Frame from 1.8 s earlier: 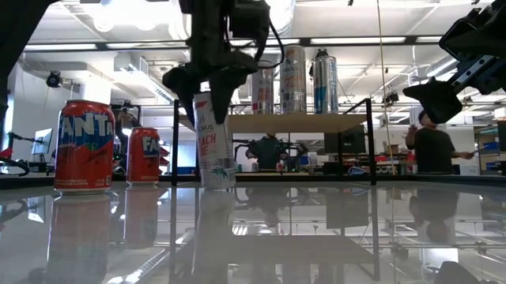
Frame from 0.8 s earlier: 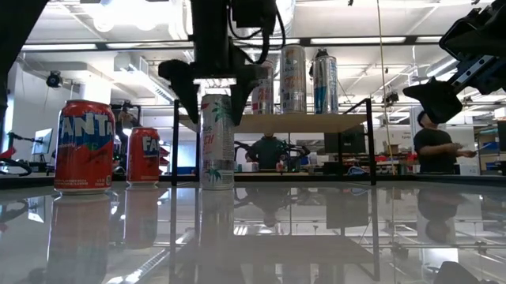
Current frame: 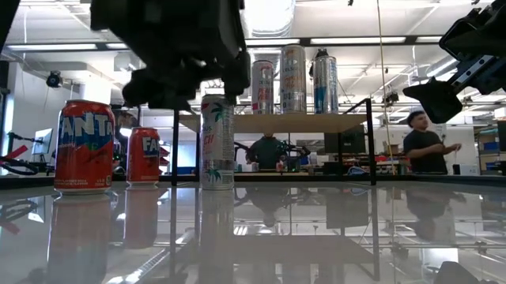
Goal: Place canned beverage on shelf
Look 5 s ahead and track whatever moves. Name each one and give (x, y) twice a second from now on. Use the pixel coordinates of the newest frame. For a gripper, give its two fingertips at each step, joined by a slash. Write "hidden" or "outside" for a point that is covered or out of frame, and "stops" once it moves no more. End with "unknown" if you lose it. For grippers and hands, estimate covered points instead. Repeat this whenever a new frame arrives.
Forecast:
white Celsius Peach Vibe can: (217, 142) (216, 142) (215, 143) (212, 144) (210, 144) (210, 144) (212, 139) (233, 108) (258, 72) (258, 74) (257, 80)
robot's left gripper: (194, 107)/(236, 100) (193, 122)/(234, 113) (192, 126)/(234, 117) (197, 135)/(230, 130) (200, 135)/(228, 131) (194, 144)/(234, 139) (202, 143)/(225, 141) (230, 100)/(254, 100) (251, 63)/(275, 60) (246, 69)/(268, 67) (244, 82)/(265, 79)

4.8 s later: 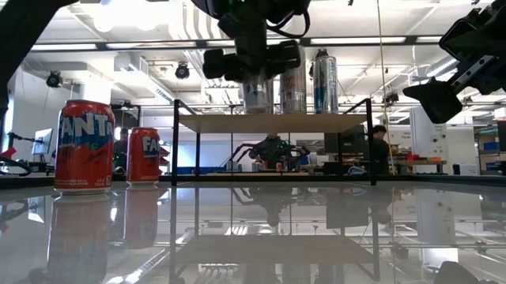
robot's left gripper: (244, 78)/(265, 75) (243, 86)/(264, 83) (243, 90)/(266, 87) (242, 90)/(268, 87) (240, 73)/(277, 70) (230, 28)/(271, 22) (235, 37)/(275, 26) (218, 26)/(252, 16) (175, 65)/(202, 44) (144, 65)/(162, 48) (123, 87)/(139, 68)

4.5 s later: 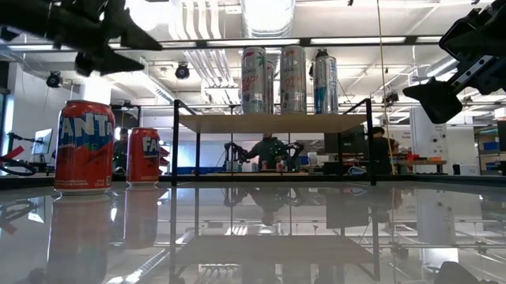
robot's left gripper: (144, 65)/(162, 48) (123, 87)/(139, 68) (111, 90)/(130, 77) (111, 93)/(130, 82) stops
robot's right gripper: (451, 61)/(411, 102) (451, 61)/(411, 102) (451, 61)/(411, 102) (451, 61)/(411, 103) (453, 64)/(410, 101) (412, 33)/(394, 82) (391, 19)/(398, 52) (389, 25)/(416, 49) (379, 37)/(415, 54) (357, 28)/(392, 42) (337, 27)/(366, 44)

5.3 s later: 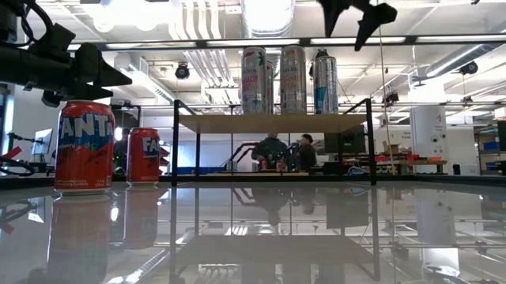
robot's right gripper: (327, 41)/(354, 55) (308, 66)/(341, 72) (307, 65)/(340, 71) (306, 78)/(337, 82) (307, 80)/(335, 83) (308, 80)/(335, 83) (310, 79)/(336, 82) (314, 82)/(335, 84) (321, 71)/(342, 74) (325, 77)/(344, 79) (322, 76)/(340, 80)

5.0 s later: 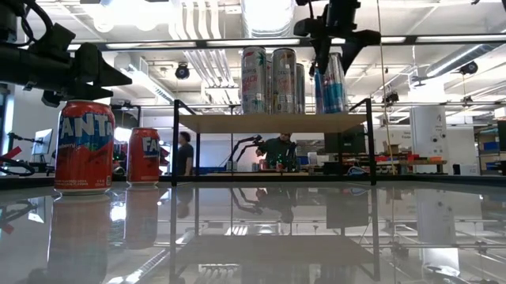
robot's right gripper: (322, 76)/(340, 80) (320, 80)/(338, 83) (324, 79)/(347, 82) (320, 79)/(353, 82) (322, 86)/(353, 88) (324, 86)/(344, 87) (320, 86)/(341, 87) (318, 85)/(344, 87) (318, 78)/(355, 80) (304, 38)/(340, 47) (277, 36)/(310, 45)

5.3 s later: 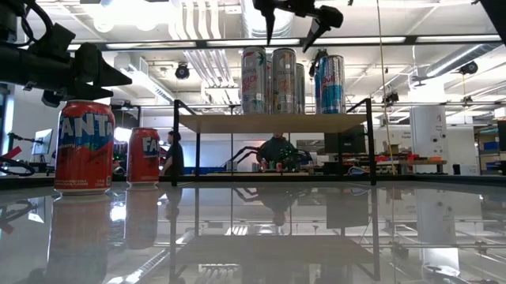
silver and orange Celsius can: (285, 82) (285, 82) (285, 82) (285, 82) (288, 82) (293, 81) (297, 80) stops
robot's right gripper: (271, 46)/(304, 54) (270, 54)/(303, 61) (269, 62)/(302, 68) (272, 68)/(305, 74) (276, 70)/(299, 74) (282, 71)/(305, 74) (285, 70)/(308, 73) (285, 70)/(310, 72) (285, 67)/(310, 69) (290, 56)/(314, 57) (274, 29)/(298, 36)

